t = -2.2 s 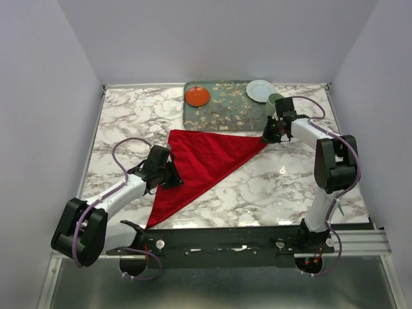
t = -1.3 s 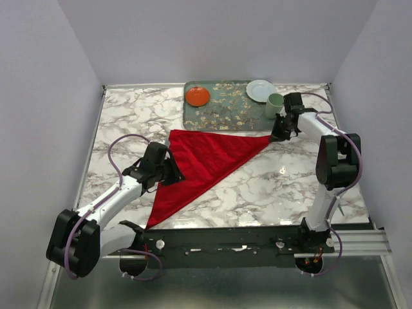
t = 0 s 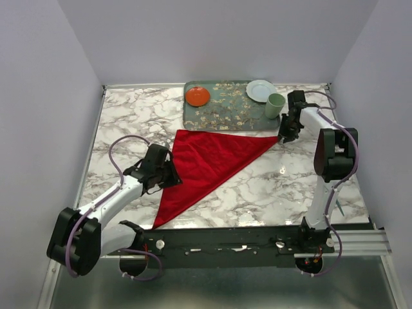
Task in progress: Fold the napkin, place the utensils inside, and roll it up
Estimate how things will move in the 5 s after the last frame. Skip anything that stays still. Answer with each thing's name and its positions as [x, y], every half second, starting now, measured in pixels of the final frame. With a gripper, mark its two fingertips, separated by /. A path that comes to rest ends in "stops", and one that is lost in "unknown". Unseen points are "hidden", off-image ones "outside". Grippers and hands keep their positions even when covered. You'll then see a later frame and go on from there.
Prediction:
teal spoon: [333, 192] [333, 192] [333, 192] [333, 192] [333, 192] [333, 192] [333, 192] [333, 192] [333, 192] [326, 190] [300, 186]
robot's left gripper: [179, 182]/[181, 181] [160, 163]/[165, 161] [176, 178]/[176, 178] [179, 175]/[179, 175] [178, 177]/[178, 177] [179, 176]/[179, 176] [176, 175]/[176, 174] [188, 159]/[198, 157] [197, 161]/[209, 162] [198, 158]/[211, 159] [198, 157]/[211, 157]
robot's right gripper: [278, 141]/[282, 142] [206, 155]/[211, 154] [194, 190]/[195, 190] [168, 217]/[168, 217] [157, 218]/[157, 218] [156, 226]/[156, 226] [178, 204]/[180, 202] [275, 155]/[292, 168] [328, 160]/[339, 179] [321, 165]/[329, 184] [272, 164]/[286, 178]

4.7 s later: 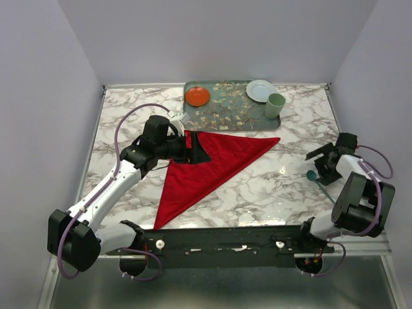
teal spoon: [322, 189] [286, 183] [286, 183] [287, 180] [279, 174] [221, 166] [216, 175] [216, 178] [216, 181] stops
robot's left gripper: [198, 158]/[211, 159] [198, 156]/[211, 157] [198, 156]/[211, 157] [197, 157]/[210, 158] [196, 156]/[209, 157] [183, 147]/[197, 147] stops
robot's right gripper: [307, 161]/[316, 179] [282, 163]/[296, 179] [285, 181]/[286, 191] [287, 180]/[287, 182] [276, 175]/[276, 175] [221, 168]/[221, 168] [215, 177]/[215, 177] [216, 180]/[216, 180] [217, 183]/[217, 183] [216, 183]/[216, 183] [211, 179]/[220, 188]

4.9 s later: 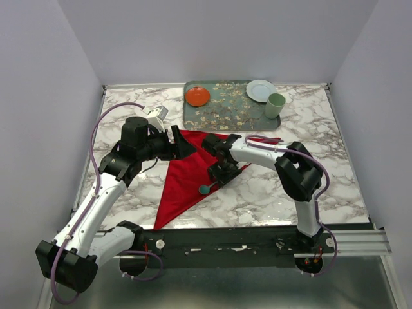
robot's left gripper: [181, 149]/[195, 148] [152, 143]/[170, 137] [129, 158]/[145, 146] [129, 157]/[145, 145] [131, 157]/[147, 145] [132, 157]/[148, 145] [133, 157]/[148, 145] [133, 157]/[149, 145] [133, 156]/[149, 145] [137, 155]/[152, 144] [140, 157]/[155, 146]
robot's right gripper: [212, 180]/[219, 188] [198, 172]/[216, 174] [170, 230]/[172, 210] [153, 231]/[152, 219] [153, 232]/[152, 223] [158, 234]/[156, 225] [157, 232]/[156, 224] [157, 228]/[156, 225] [162, 208]/[162, 208] [197, 192]/[197, 192] [212, 177]/[212, 177]

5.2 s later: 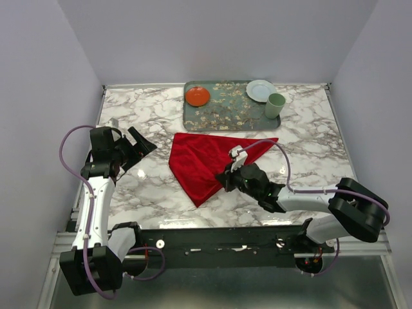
robot's left gripper: [141, 157]/[155, 146] [141, 157]/[155, 146] [142, 157]/[156, 146] [143, 157]/[157, 146] [143, 157]/[157, 146] [143, 157]/[157, 146] [144, 157]/[158, 146] [149, 157]/[163, 147] [165, 160]/[180, 152] [184, 169]/[199, 163] [190, 169]/[198, 166]
robot's right gripper: [216, 175]/[216, 175] [224, 170]/[224, 170] [227, 171]/[227, 171] [227, 172]/[227, 172] [229, 173]/[229, 173] [229, 174]/[230, 173] [230, 173]/[232, 173] [231, 172]/[234, 172] [231, 167]/[239, 166] [232, 167]/[240, 165] [241, 156]/[249, 155]

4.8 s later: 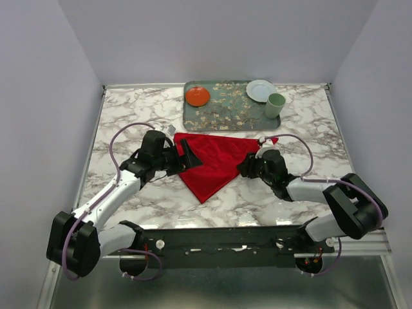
robot's left gripper: [188, 168]/[202, 163] [186, 166]/[190, 165] [186, 164]/[192, 161] [187, 155]/[193, 153] [189, 151]/[195, 149] [191, 149]/[196, 147] [191, 148]/[197, 146] [192, 147]/[198, 145] [192, 147]/[198, 145] [190, 150]/[196, 148] [189, 149]/[195, 147]
robot's right gripper: [238, 165]/[245, 164] [249, 144]/[261, 146] [274, 138]/[281, 144] [271, 133]/[278, 140] [273, 138]/[279, 147] [275, 138]/[281, 145] [272, 137]/[281, 144] [272, 140]/[279, 143] [273, 140]/[276, 142] [271, 136]/[271, 136] [240, 143]/[240, 143]

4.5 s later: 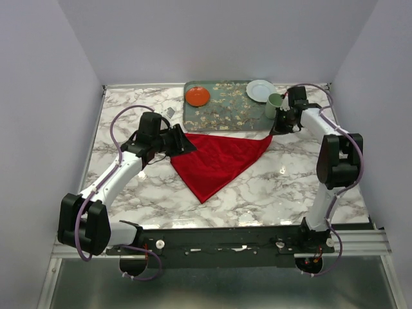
red cloth napkin: [211, 160] [209, 161] [207, 162] [205, 162] stops
robot's left gripper: [190, 150]/[196, 148] [189, 149]/[195, 147] [188, 149]/[194, 147] [188, 150]/[194, 148] [186, 154]/[192, 152] [184, 157]/[190, 155] [184, 157]/[189, 155] [184, 160]/[189, 157] [184, 161]/[189, 158] [206, 177]/[207, 176] [211, 187]/[211, 187]
robot's right gripper: [270, 134]/[270, 134] [238, 144]/[238, 144] [233, 152]/[233, 152] [219, 157]/[219, 157] [206, 166]/[206, 166] [201, 176]/[201, 176] [200, 185]/[200, 185] [203, 187]/[203, 187] [197, 195]/[204, 193] [223, 162]/[230, 163] [230, 172]/[233, 173]

